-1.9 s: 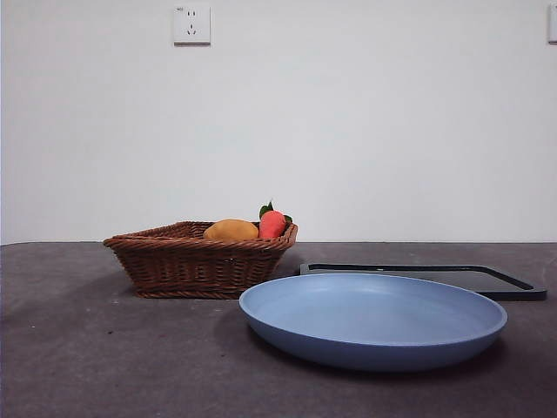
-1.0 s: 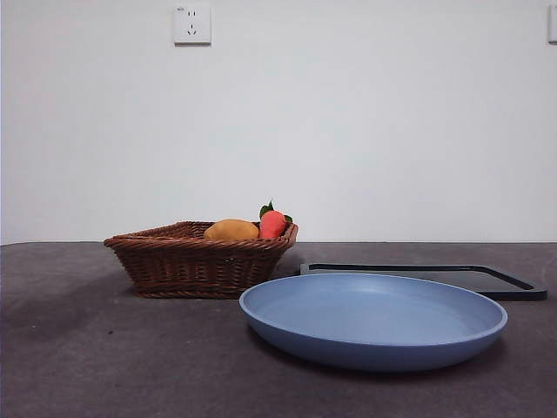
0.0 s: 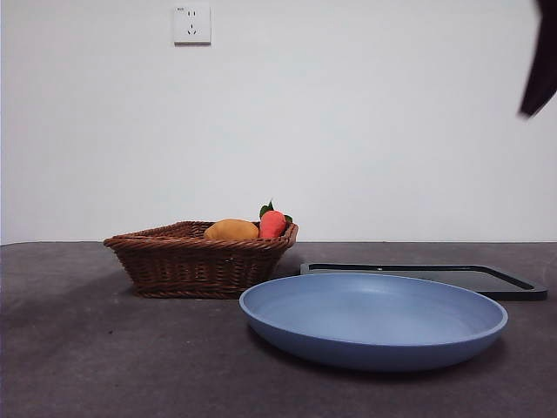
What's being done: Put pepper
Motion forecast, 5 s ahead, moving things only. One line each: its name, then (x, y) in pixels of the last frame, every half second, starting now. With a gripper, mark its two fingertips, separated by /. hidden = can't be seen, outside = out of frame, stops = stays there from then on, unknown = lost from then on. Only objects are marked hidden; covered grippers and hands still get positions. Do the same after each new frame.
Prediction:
blue plate: (373, 321) (373, 321) (371, 322) (406, 229) (454, 102) (473, 47) (473, 46) (473, 48) (459, 101) (429, 179) (423, 209)
green pepper: hidden hidden hidden hidden hidden hidden hidden (218, 233) (222, 144) (333, 96) (396, 180)
left gripper: outside outside outside outside (129, 122)/(177, 102) (201, 210)/(245, 203) (197, 272)/(246, 271) (201, 246)/(235, 247) (207, 149)/(235, 153) (309, 105)/(351, 109) (369, 189)/(411, 195)
right gripper: (524, 117)/(555, 126) (467, 242)/(512, 254) (453, 305)/(477, 308) (498, 218)/(509, 219) (536, 127)/(548, 132) outside outside outside (554, 115)/(555, 124) (522, 174)/(528, 179) (512, 203)/(522, 210)

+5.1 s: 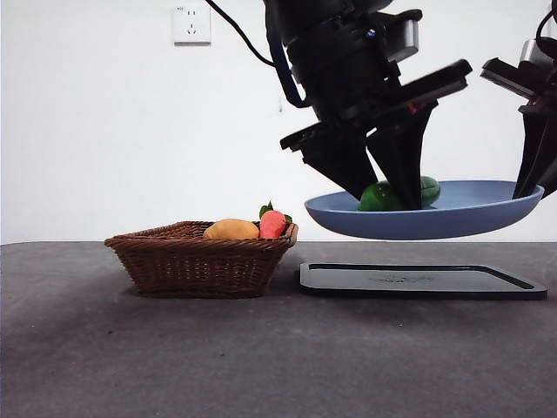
blue plate: (424, 210) (426, 210) (422, 222) (411, 245) (411, 265) stops
green pepper: (399, 195) (401, 198) (399, 212) (396, 239) (397, 260) stops
left gripper: (372, 204)/(413, 211) (362, 201)/(414, 204) (338, 20)/(379, 0) outside outside outside outside outside outside outside outside
right gripper: (513, 204)/(523, 211) (520, 202)/(530, 212) (512, 213)/(519, 226) (487, 239)/(492, 249) (482, 263)/(494, 269) (483, 265)/(507, 273) outside outside outside outside outside

